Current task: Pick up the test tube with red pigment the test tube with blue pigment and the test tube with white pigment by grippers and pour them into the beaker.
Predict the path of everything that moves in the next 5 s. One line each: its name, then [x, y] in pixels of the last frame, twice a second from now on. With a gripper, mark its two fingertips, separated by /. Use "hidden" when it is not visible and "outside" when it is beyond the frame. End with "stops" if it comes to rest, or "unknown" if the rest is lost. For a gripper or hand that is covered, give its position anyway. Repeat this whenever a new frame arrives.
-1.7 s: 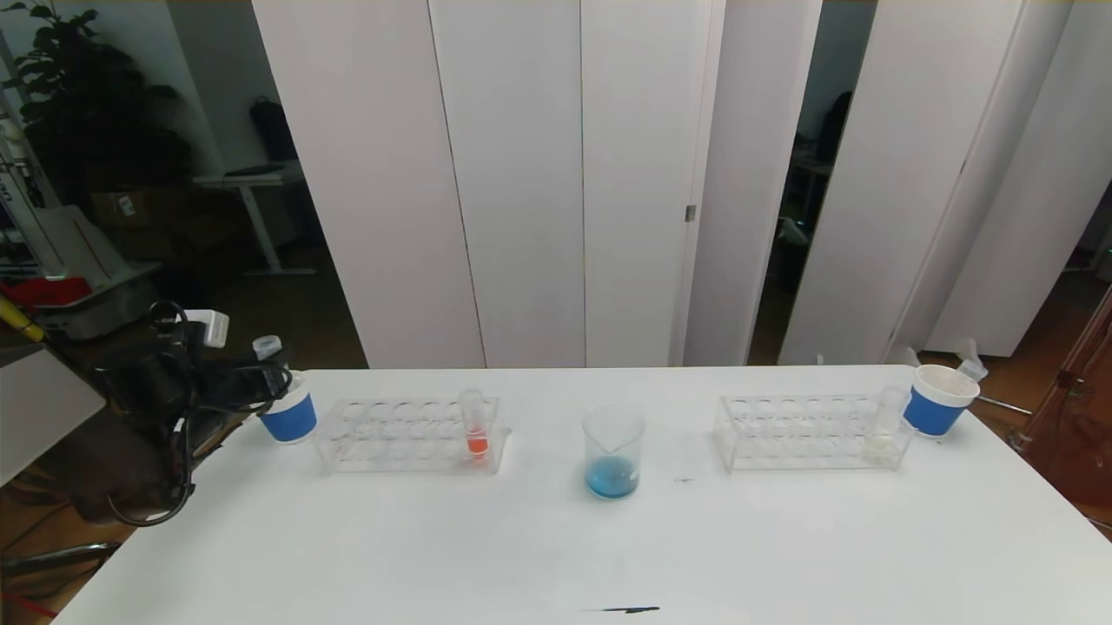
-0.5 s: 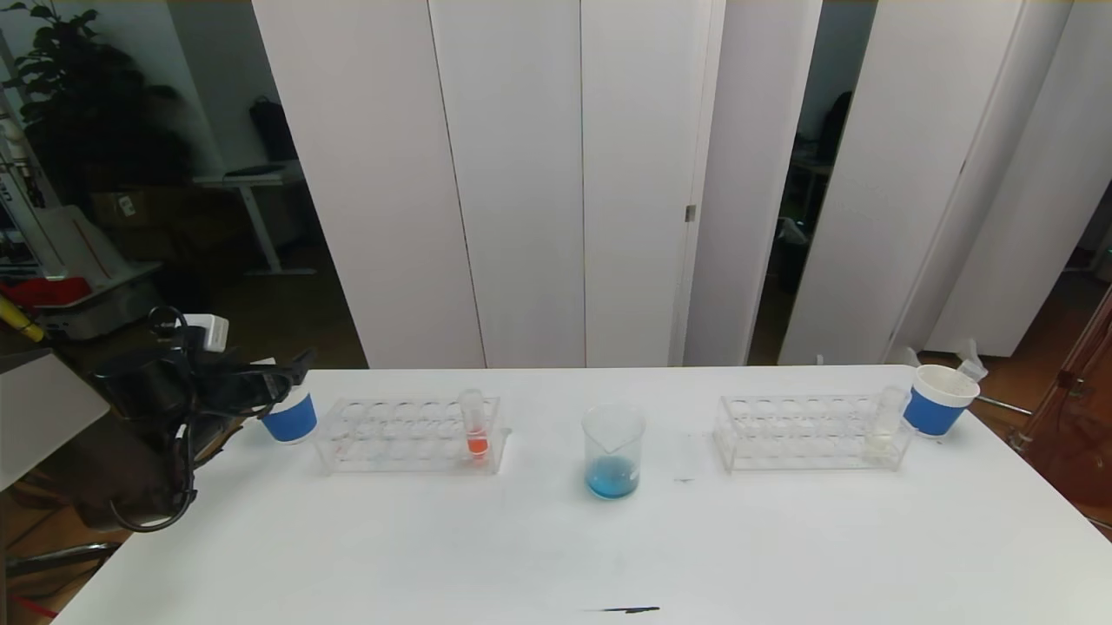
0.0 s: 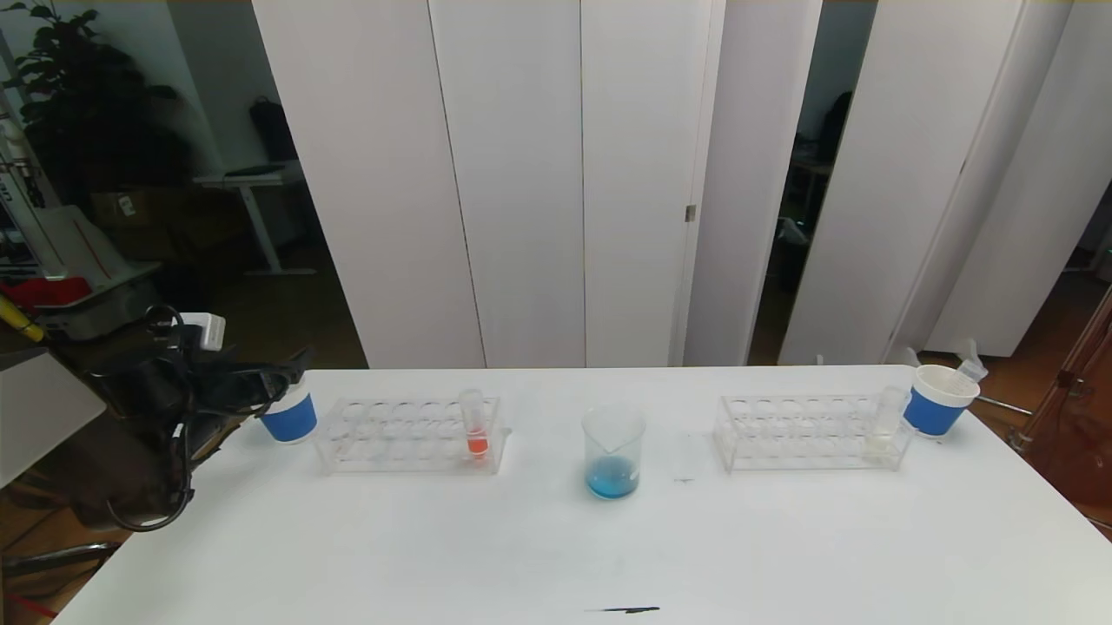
robot's left gripper: [243, 351]/[311, 350] [228, 332]/[300, 331] [177, 303]/[264, 304] [152, 331]/[253, 334] [139, 371]/[247, 381] [124, 508]/[233, 533] outside outside outside stops

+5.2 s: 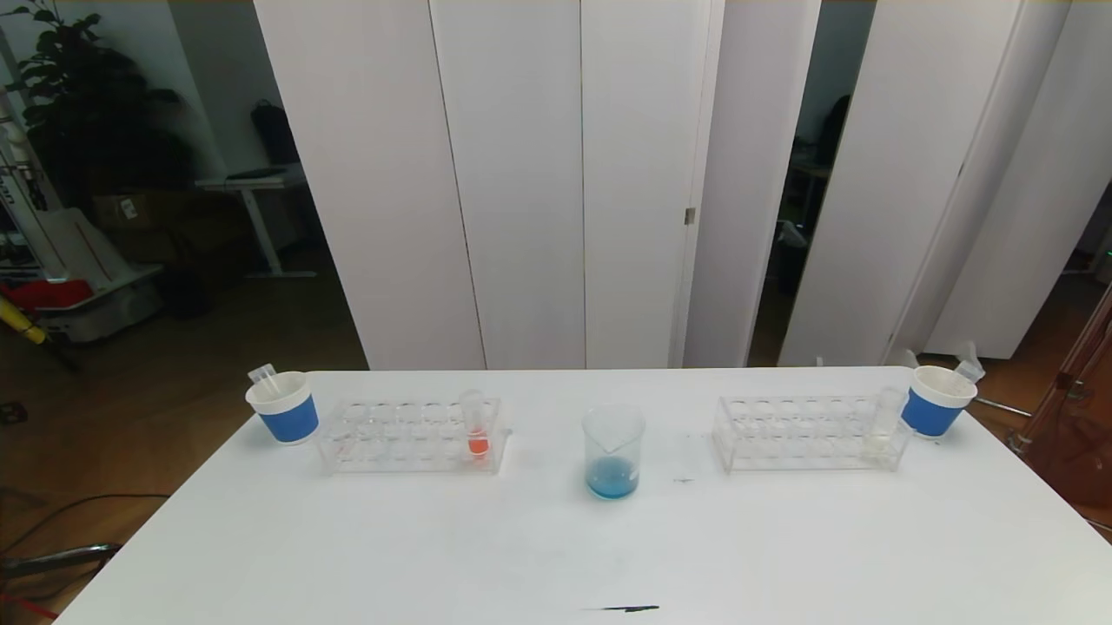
robot's left gripper: outside outside outside outside outside/[23, 482] [108, 314]/[236, 334] [265, 357]/[363, 366] [327, 392]/[414, 402] [375, 447]/[456, 460] [390, 428]/[469, 439] [416, 415]/[491, 425]

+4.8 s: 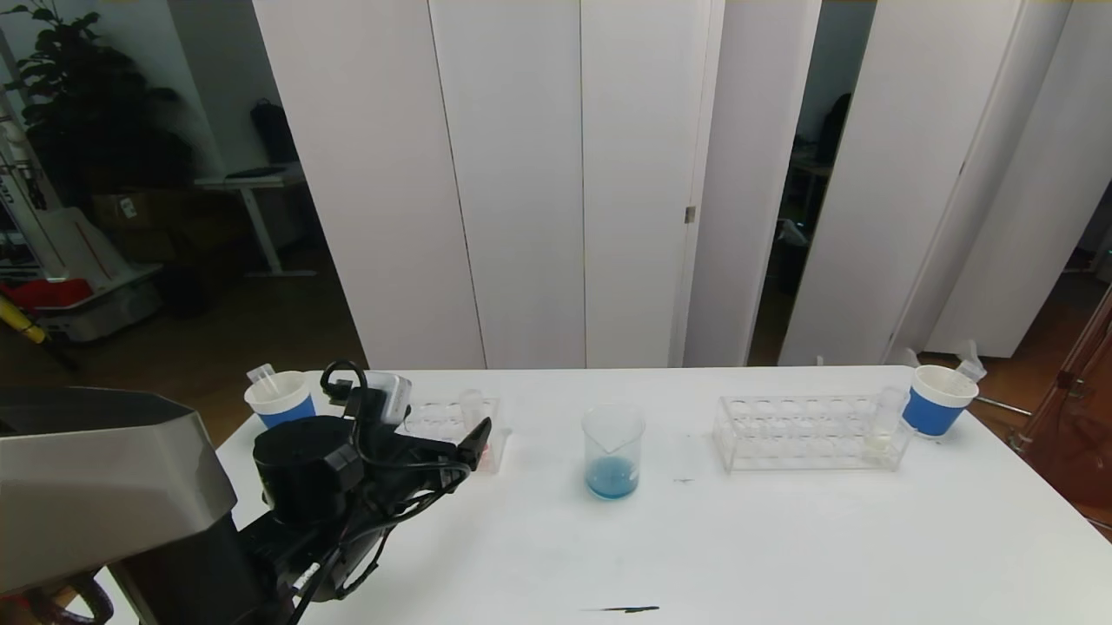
test tube for red pigment: [474, 427] [474, 427] [474, 427] [474, 427] [474, 427] [474, 427] [474, 427] [472, 425] [471, 425] [463, 406] [456, 384]
robot's left gripper: [407, 413]/[484, 422] [425, 419]/[497, 428] [435, 411]/[505, 419] [440, 397]/[508, 403] [440, 400]/[507, 405] [437, 393]/[505, 397] [442, 395]/[499, 398] [461, 397]/[482, 398] [461, 396]/[482, 397] [457, 380]/[478, 381] [447, 354]/[469, 355]

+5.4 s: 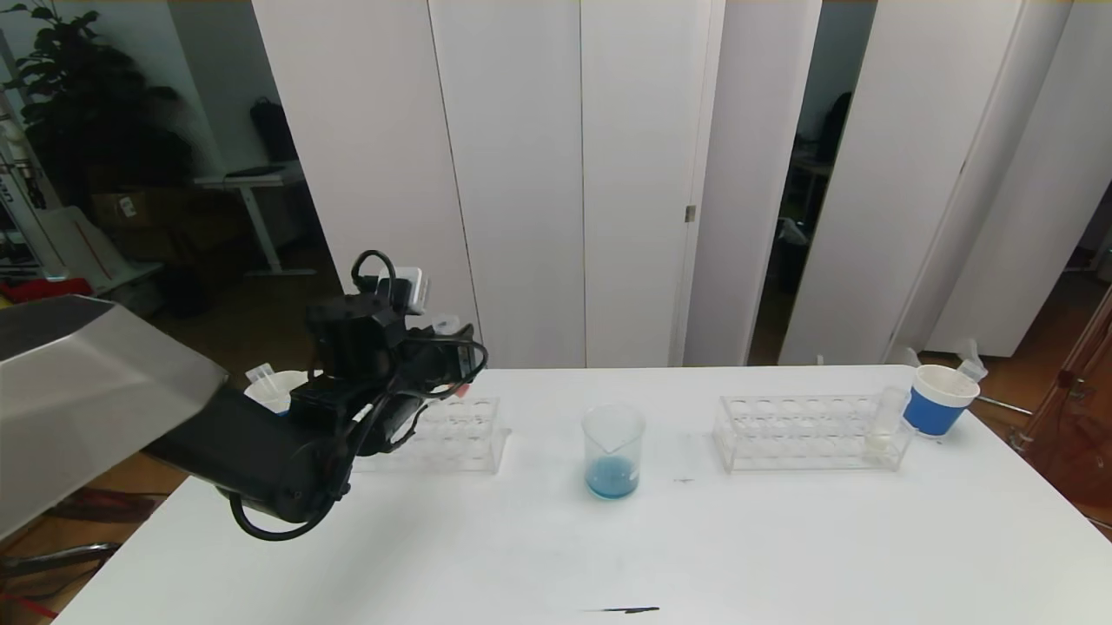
test tube for red pigment: [453, 358] [480, 304] [521, 256] [562, 259] [605, 297] [602, 317] [600, 337] [598, 356] stops
robot's left gripper: [444, 328]/[466, 329] [469, 273]/[491, 275] [522, 214]/[541, 219] [576, 209]/[591, 223] [622, 266]/[632, 287] [629, 326]/[635, 350] [620, 351]/[623, 376] [621, 338]/[624, 364] [623, 340]/[624, 365] [626, 331]/[628, 355] [626, 333]/[627, 356]

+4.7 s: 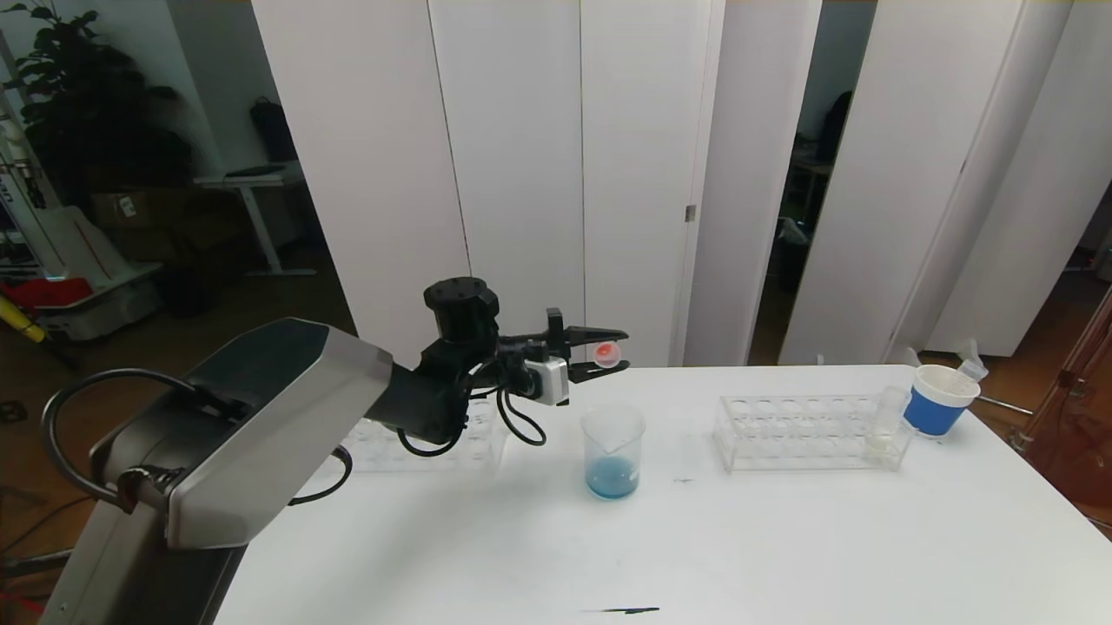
test tube for red pigment: [606, 352] [605, 350] [607, 350] [608, 349] [606, 346] [603, 340] [603, 334] [602, 321] [600, 311] [599, 315] [599, 333]
robot's left gripper: [626, 333]/[628, 356] [627, 337]/[628, 360] [630, 342]/[631, 364] [630, 338]/[632, 360] [628, 339]/[630, 360] [626, 333]/[627, 353] [627, 324]/[628, 344] [626, 312]/[628, 331] [624, 303]/[626, 321] [623, 303]/[625, 321] [624, 322]/[626, 342]

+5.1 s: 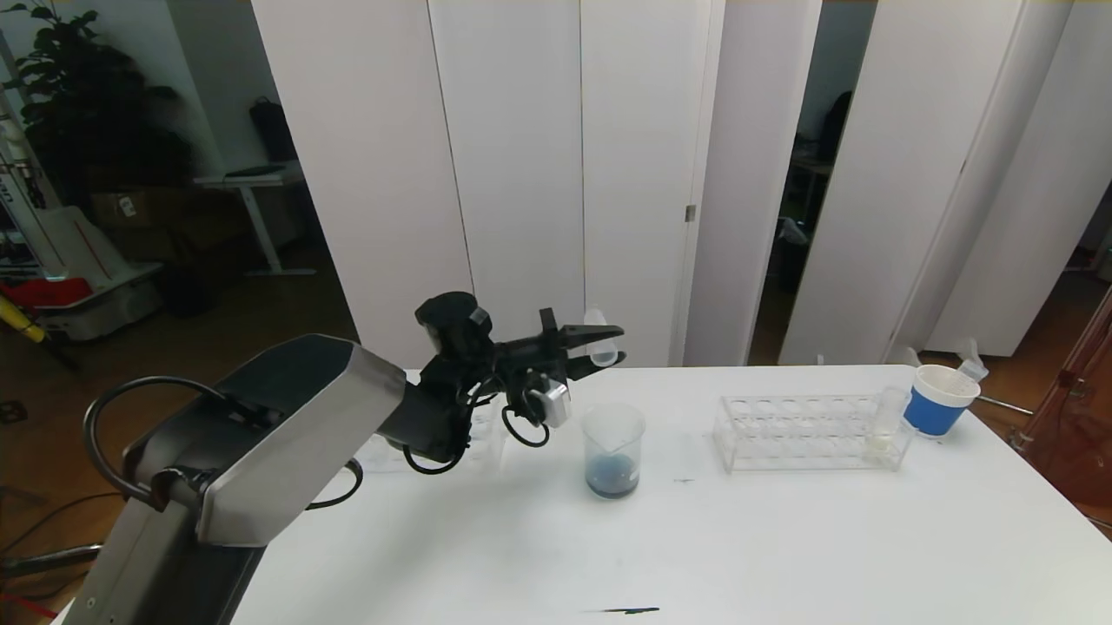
test tube for red pigment: [599, 339] [572, 324] [520, 259] [402, 249] [288, 257] [226, 284] [222, 305] [242, 321] [254, 337] [264, 352] [271, 366]
robot's left gripper: [623, 326]/[625, 346] [593, 313]/[596, 337] [534, 244]/[546, 264] [413, 218]/[434, 226] [264, 227]/[291, 227] [186, 248]/[217, 245] [208, 272]/[235, 269] [231, 294]/[256, 291] [242, 311]/[266, 308] [252, 326]/[276, 323] [260, 343]/[283, 340]

